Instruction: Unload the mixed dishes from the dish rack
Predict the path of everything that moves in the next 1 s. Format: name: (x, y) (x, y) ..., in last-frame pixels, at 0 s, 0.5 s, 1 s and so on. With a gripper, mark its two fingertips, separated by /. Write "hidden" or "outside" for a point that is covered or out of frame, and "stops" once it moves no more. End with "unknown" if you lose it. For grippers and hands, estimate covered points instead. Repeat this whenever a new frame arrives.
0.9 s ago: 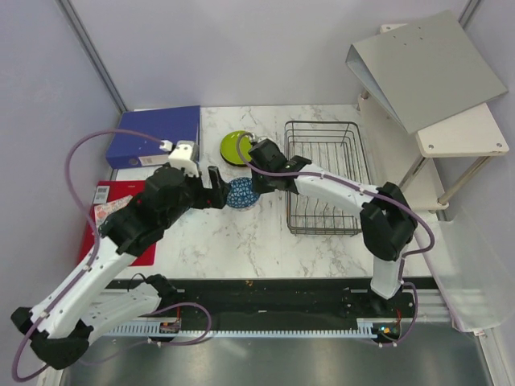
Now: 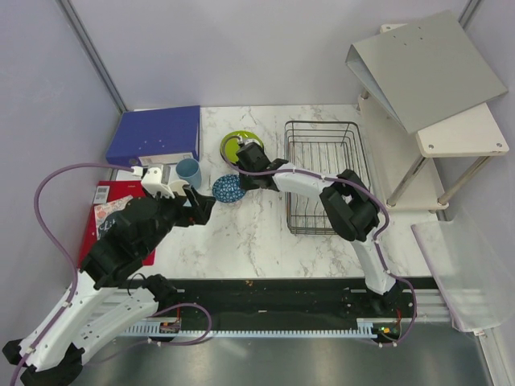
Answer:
robot's left gripper: (188, 196)/(214, 197) (190, 197)/(218, 198) (199, 199)/(226, 200)
robot's right gripper: (244, 184)/(244, 184) (242, 190)/(263, 187) (242, 159)/(267, 153)

